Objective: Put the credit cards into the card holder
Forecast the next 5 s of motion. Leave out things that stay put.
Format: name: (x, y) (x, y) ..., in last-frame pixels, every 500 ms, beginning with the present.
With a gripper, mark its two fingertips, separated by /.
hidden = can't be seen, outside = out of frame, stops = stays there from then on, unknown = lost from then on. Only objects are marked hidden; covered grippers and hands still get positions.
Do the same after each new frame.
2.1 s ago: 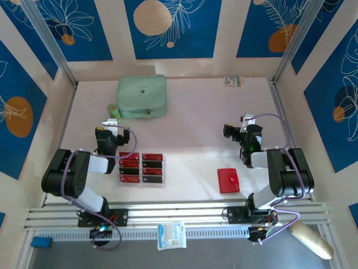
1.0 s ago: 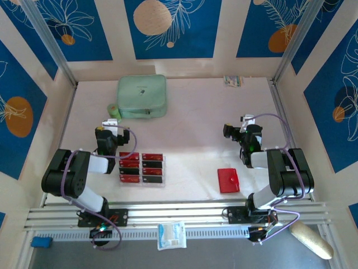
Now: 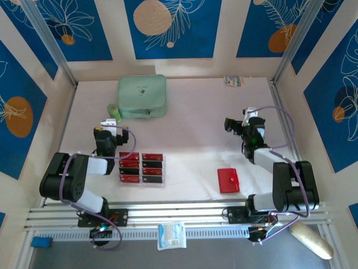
clear tray of red and black cards: (142, 169) (142, 169) (142, 169) (141, 168) (141, 166) (143, 161) (149, 152) (162, 141) (175, 131) (185, 123) (185, 123)
robot's left gripper: (102, 128)/(122, 127) (91, 114)/(112, 108) (103, 144)/(119, 133) (111, 161)/(126, 149) (115, 162)/(129, 149) (119, 158)/(132, 146) (127, 157)/(141, 145) (138, 147)/(152, 137) (153, 129)/(168, 120) (162, 118)/(178, 113) (154, 120)/(171, 116)
robot's right gripper: (231, 119)/(249, 120) (221, 115)/(239, 119) (173, 164)/(188, 154) (168, 185)/(183, 172) (165, 182)/(181, 169) (168, 170)/(185, 160) (177, 152)/(194, 146) (186, 143)/(204, 139) (201, 142)/(219, 141) (202, 141)/(220, 142) (215, 149)/(234, 154)

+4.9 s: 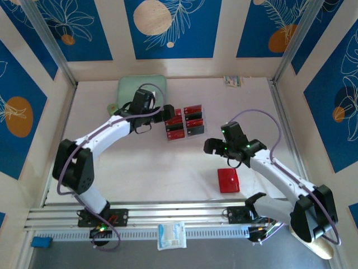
red card holder: (228, 180) (228, 180) (228, 180) (220, 175) (218, 174) (216, 173) (215, 173) (212, 167) (203, 160) (189, 150) (175, 141)
robot's left gripper: (155, 117)/(172, 113) (163, 129)/(180, 126) (166, 130)/(183, 126) (167, 130)/(184, 126) (169, 131)/(186, 128) (170, 131)/(186, 128) (170, 131)/(187, 128) (170, 133)/(187, 130) (158, 131)/(175, 127) (158, 129)/(170, 121) (149, 126)/(161, 118)
robot's right gripper: (209, 147)/(227, 150) (229, 167)/(246, 177) (224, 173)/(240, 184) (215, 167)/(229, 179) (218, 174)/(232, 185) (214, 174)/(225, 182) (213, 174)/(223, 182) (217, 178)/(217, 178) (203, 154)/(203, 154) (182, 145)/(182, 145) (177, 144)/(177, 145)

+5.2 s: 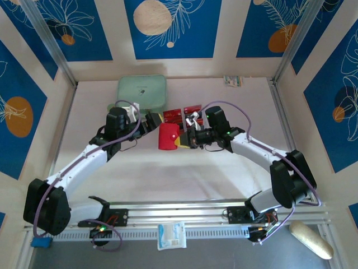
red card holder: (169, 137) (168, 136) (167, 136) (167, 136) (167, 138) (167, 140) (169, 133) (172, 121) (173, 117) stops
robot's left gripper: (149, 127)/(161, 119) (157, 127)/(165, 120) (161, 126)/(166, 122) (165, 126)/(165, 125) (163, 127)/(163, 127) (162, 130)/(163, 130) (164, 125)/(165, 124) (166, 110)/(167, 109) stops
robot's right gripper: (176, 143)/(176, 144) (175, 142)/(175, 142) (174, 142)/(174, 142) (175, 142)/(178, 144) (171, 135)/(181, 136) (173, 145)/(183, 144) (194, 143)/(205, 145) (184, 132)/(189, 137) (186, 127)/(189, 133) (183, 124)/(185, 129) (181, 124)/(183, 128)

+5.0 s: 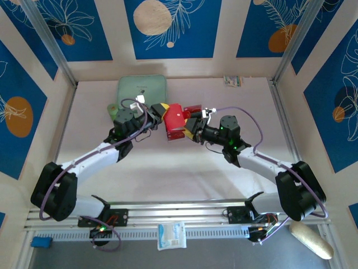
red card holder: (175, 118) (179, 126) (183, 134) (185, 140) (184, 145) (181, 152) (176, 158) (176, 158) (174, 160) (171, 160) (170, 160)
robot's left gripper: (168, 108)/(168, 107) (167, 119)/(170, 108) (157, 115)/(173, 110) (167, 123)/(186, 125) (158, 131)/(178, 134) (148, 148)/(167, 152) (143, 153)/(162, 159) (157, 138)/(177, 137) (166, 157)/(181, 149) (157, 157)/(172, 151) (165, 146)/(179, 139)
robot's right gripper: (181, 124)/(183, 128) (184, 124)/(184, 124) (192, 139)/(192, 139) (192, 144)/(192, 144) (194, 146)/(194, 146) (192, 153)/(193, 153) (189, 159)/(189, 159) (188, 160)/(188, 160) (185, 163)/(185, 163) (182, 164)/(182, 164) (182, 164)/(182, 164)

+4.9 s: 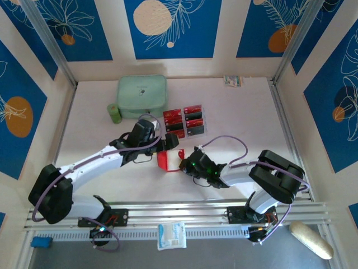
clear tray of red and black cards: (185, 123) (185, 123) (185, 123) (185, 123) (185, 123) (185, 123) (185, 123) (185, 123) (186, 122) (193, 121) (208, 121)
robot's left gripper: (161, 147)/(176, 142) (168, 158)/(181, 149) (159, 162)/(174, 156) (154, 161)/(171, 157) (152, 160)/(169, 156) (151, 160)/(168, 156) (152, 157)/(169, 153) (156, 126)/(172, 120) (161, 122)/(177, 116) (174, 113)/(190, 107) (186, 115)/(201, 109)
robot's right gripper: (182, 164)/(182, 164) (182, 164)/(182, 164) (180, 164)/(182, 165) (185, 158)/(187, 159) (178, 154)/(178, 154) (186, 160)/(186, 160) (184, 156)/(184, 156) (194, 148)/(200, 151) (205, 154)/(214, 157) (212, 159)/(220, 163) (211, 163)/(219, 168)

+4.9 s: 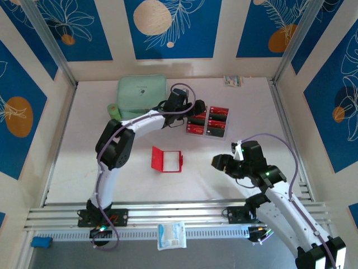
robot's left gripper: (187, 112)/(202, 107) (175, 125)/(190, 118) (161, 147)/(176, 141) (159, 153)/(173, 147) (157, 156)/(172, 151) (150, 160)/(167, 157) (149, 160)/(167, 159) (149, 160)/(164, 160) stops
robot's right gripper: (212, 162)/(220, 167) (202, 162)/(209, 165) (184, 156)/(189, 157) (175, 152)/(178, 153) (176, 153)/(178, 154) (174, 154)/(176, 155) (172, 155)/(172, 155) (171, 155)/(172, 155) (169, 150)/(174, 152) (168, 152)/(174, 155) (164, 152)/(169, 154)

